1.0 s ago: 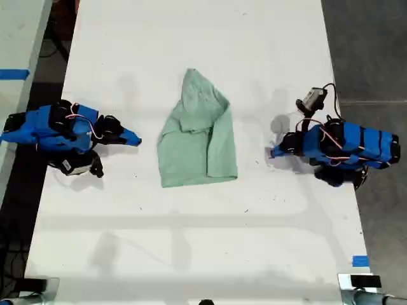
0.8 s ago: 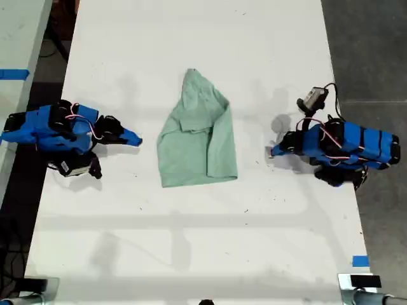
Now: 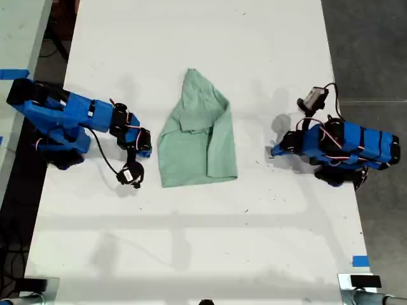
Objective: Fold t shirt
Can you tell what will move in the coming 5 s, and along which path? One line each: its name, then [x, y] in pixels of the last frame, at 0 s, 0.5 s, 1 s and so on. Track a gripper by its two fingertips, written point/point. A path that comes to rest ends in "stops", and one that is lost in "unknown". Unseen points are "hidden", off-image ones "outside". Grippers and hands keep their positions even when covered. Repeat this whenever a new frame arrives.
robot's left gripper: [152, 155]/[152, 155] [159, 161]/[169, 161] [161, 159]/[161, 159] [185, 157]/[186, 157] [210, 158]/[215, 158] [197, 138]/[198, 138] [145, 135]/[146, 135] [145, 139]/[145, 139] stops

